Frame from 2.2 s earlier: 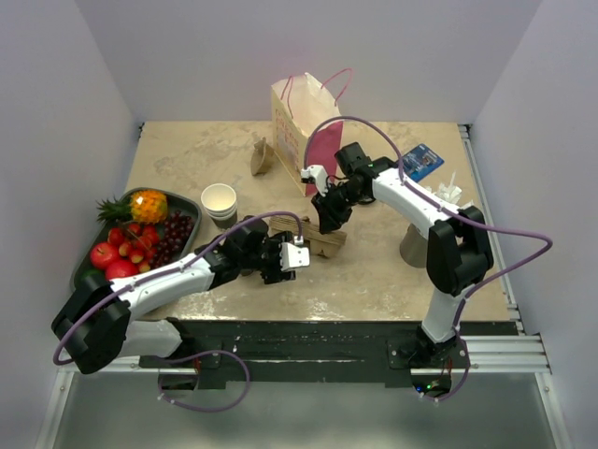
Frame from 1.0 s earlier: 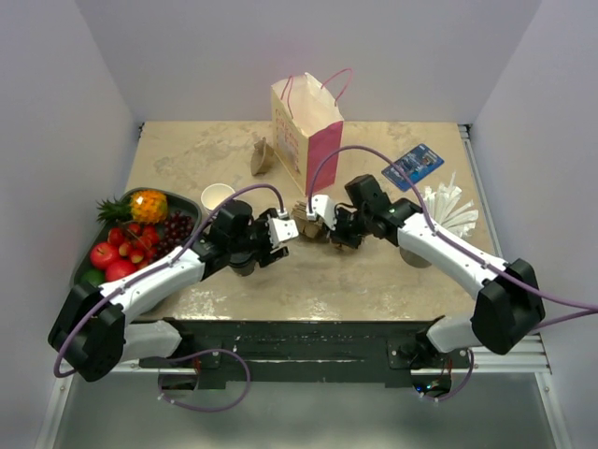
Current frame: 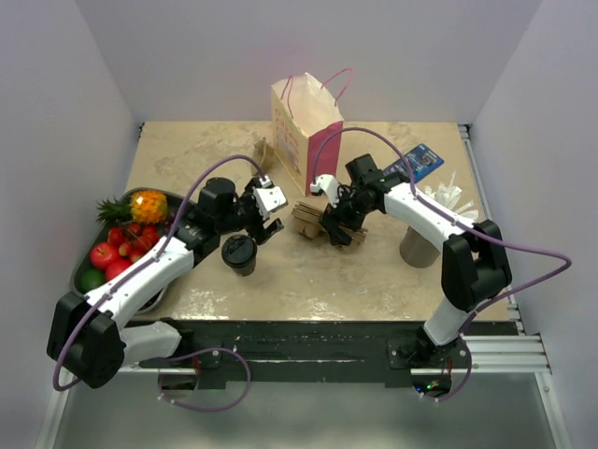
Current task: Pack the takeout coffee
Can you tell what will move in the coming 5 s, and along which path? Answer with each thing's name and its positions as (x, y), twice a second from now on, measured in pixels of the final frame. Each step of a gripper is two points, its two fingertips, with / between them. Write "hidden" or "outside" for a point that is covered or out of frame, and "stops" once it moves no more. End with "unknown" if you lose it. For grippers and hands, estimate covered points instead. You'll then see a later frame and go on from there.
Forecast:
brown pulp two-cup carrier: (328, 227) (326, 235) (323, 245) stops
brown pulp two-cup carrier: (329, 224) (326, 233) (324, 243) (322, 247) (322, 247) (322, 247) (322, 247) (324, 243) (324, 239) stops
brown pulp carrier half: (311, 215) (308, 226) (304, 239) (302, 244) (302, 244) (302, 244) (302, 244) (304, 239) (304, 231) (302, 228) (302, 226)
brown pulp carrier half: (348, 231) (345, 238) (343, 246) (342, 249) (342, 249) (342, 249) (342, 249) (345, 243) (344, 242) (339, 248) (338, 247)
robot's left gripper: (270, 200)/(283, 226) (253, 185)/(268, 212) (239, 179)/(258, 206) (252, 180)/(267, 208) (251, 172)/(267, 199) (251, 173)/(267, 199) (251, 173)/(267, 199) (249, 187)/(265, 211) (261, 208)/(272, 238) (293, 240)/(291, 272) (322, 242)/(316, 272)
robot's right gripper: (332, 244)/(341, 220) (338, 252)/(341, 242) (336, 267)/(341, 234) (323, 233)/(322, 217) (329, 248)/(316, 234) (322, 249)/(312, 240) (314, 241)/(313, 239) (315, 233)/(315, 232) (316, 226)/(316, 226) (312, 227)/(312, 227) (310, 226)/(310, 225)

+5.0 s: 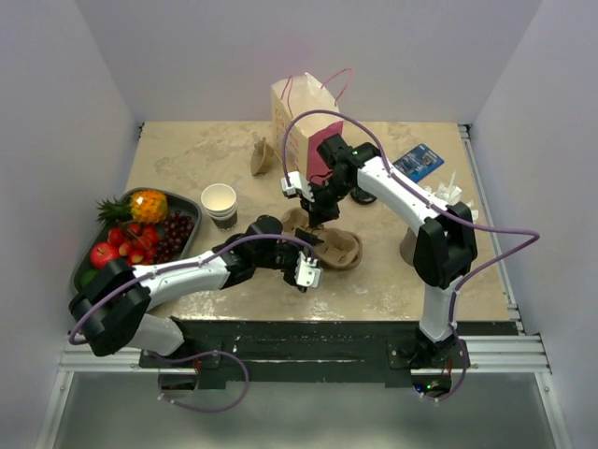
brown pulp two-cup carrier: (321, 239) (316, 228) (316, 219) (320, 220) (326, 224) (322, 230) (321, 235) stops
brown pulp carrier half: (302, 226) (298, 212) (301, 199) (303, 202) (307, 208) (308, 210) (306, 217) (306, 215) (307, 187) (268, 171) (258, 188)
brown pulp carrier half: (338, 247) (333, 241) (331, 234) (336, 232) (344, 230) (335, 246) stops
robot's left gripper: (323, 242)/(317, 272) (326, 243)/(320, 273) (328, 243)/(324, 273) (327, 244)/(325, 274) (325, 233)/(324, 267) (283, 192)/(286, 222) (297, 216)/(293, 235) (309, 226)/(303, 244) (262, 166)/(275, 196) (179, 130)/(213, 145) (198, 143)/(228, 164)
robot's right gripper: (310, 226)/(310, 225) (310, 216)/(310, 216) (314, 206)/(314, 206) (314, 200)/(313, 199) (320, 203)/(320, 202) (321, 216)/(321, 216) (319, 222)/(319, 222) (316, 217)/(316, 217) (320, 181)/(320, 180) (278, 165)/(279, 162) (277, 187)/(292, 160)

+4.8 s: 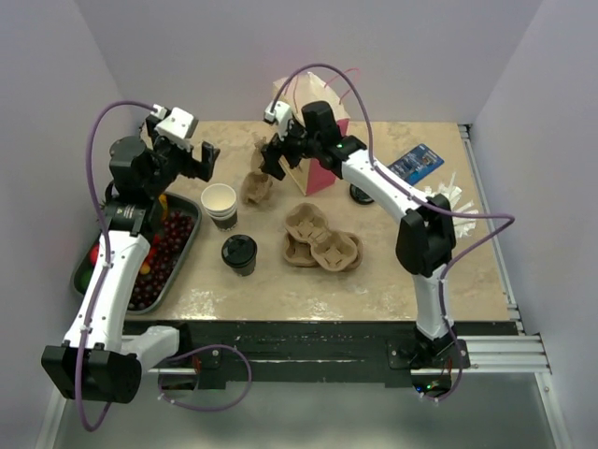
robot's left gripper: (185, 132)/(218, 149) (237, 176)/(256, 204) (234, 191)/(255, 217) (229, 189)/(251, 214) (228, 189)/(251, 214) (230, 189)/(252, 215) (233, 192)/(253, 218) (273, 226)/(278, 259) (295, 235)/(296, 268) (298, 235)/(299, 267) (300, 232)/(301, 263)
robot's right gripper: (262, 169)/(277, 145) (310, 220)/(317, 202) (296, 241)/(299, 226) (295, 240)/(298, 227) (298, 242)/(301, 231) (297, 240)/(300, 231) (298, 238)/(298, 235) (304, 231)/(304, 230) (303, 230)/(303, 230) (301, 229)/(301, 228) (299, 227)/(299, 227)

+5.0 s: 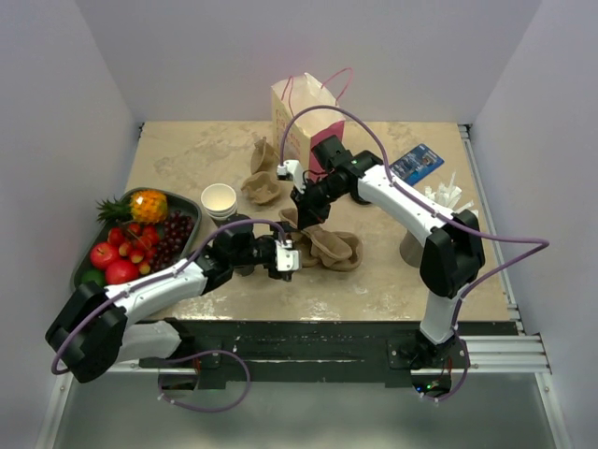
robot's left gripper: (300, 231)/(301, 263) (301, 231)/(302, 262) (299, 241)/(302, 272) (306, 233)/(310, 266) (313, 230)/(316, 263) (313, 229)/(316, 261) (307, 235)/(310, 266) stops
robot's right gripper: (299, 227)/(299, 227) (301, 224)/(301, 223) (302, 222)/(302, 221) (303, 221)/(303, 221) (303, 221)/(303, 220) (303, 219)/(303, 219) (305, 211)/(305, 210) (316, 234)/(322, 221) (315, 243)/(319, 234) (314, 243)/(316, 240) (317, 236)/(318, 236)

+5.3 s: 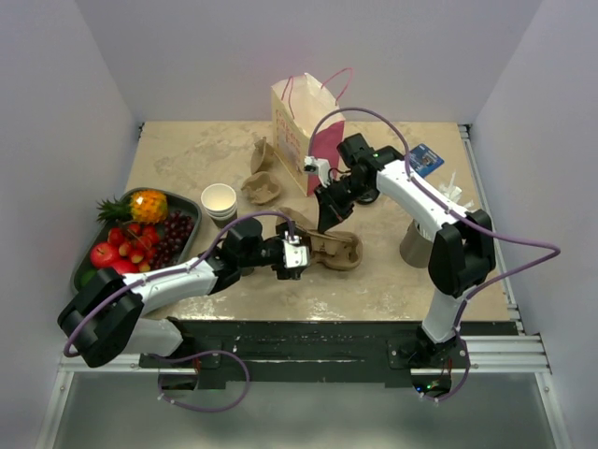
brown pulp two-cup carrier: (315, 234) (317, 232) (318, 232) (318, 232) (318, 232) (317, 233) (316, 217) (316, 217) (317, 224) (317, 228) (316, 230)
brown pulp carrier half: (332, 242) (333, 239) (334, 239) (334, 239) (334, 239) (333, 239) (332, 225) stops
robot's left gripper: (305, 235)/(308, 265) (303, 241)/(306, 273) (315, 219)/(322, 252) (318, 223)/(324, 256) (319, 222)/(324, 255) (318, 224)/(322, 254) (316, 235)/(318, 264) (312, 228)/(317, 261) (317, 216)/(322, 250) stops
robot's right gripper: (320, 230)/(320, 229) (323, 220)/(323, 219) (322, 221)/(323, 220) (321, 221)/(322, 221) (321, 222)/(321, 221) (322, 220)/(322, 220) (324, 214)/(324, 214) (323, 203)/(323, 203) (322, 213)/(322, 213) stops

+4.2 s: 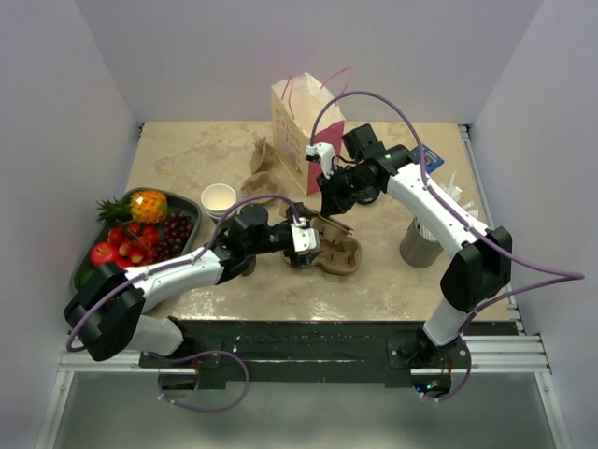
brown pulp two-cup carrier: (318, 227) (317, 229) (316, 230) (314, 231) (312, 233) (309, 237) (307, 240) (307, 240) (307, 240) (303, 244) (302, 245)
brown pulp carrier half: (334, 230) (333, 227) (332, 223) (335, 212) (346, 206) (366, 212) (377, 221) (379, 233) (381, 244) stops
robot's left gripper: (318, 216)/(323, 250) (318, 215)/(324, 248) (317, 222)/(322, 254) (317, 232)/(320, 264) (314, 236)/(319, 267) (293, 209)/(305, 243) (280, 202)/(292, 227) (290, 215)/(300, 231) (294, 221)/(303, 234) stops
robot's right gripper: (322, 214)/(322, 214) (321, 216)/(321, 216) (322, 211)/(322, 210) (326, 204)/(327, 204) (338, 191)/(338, 191) (360, 209)/(360, 208) (369, 223)/(372, 219) (336, 237)/(346, 223) (326, 251)/(336, 241) (326, 256)/(333, 251) (328, 255)/(328, 255)

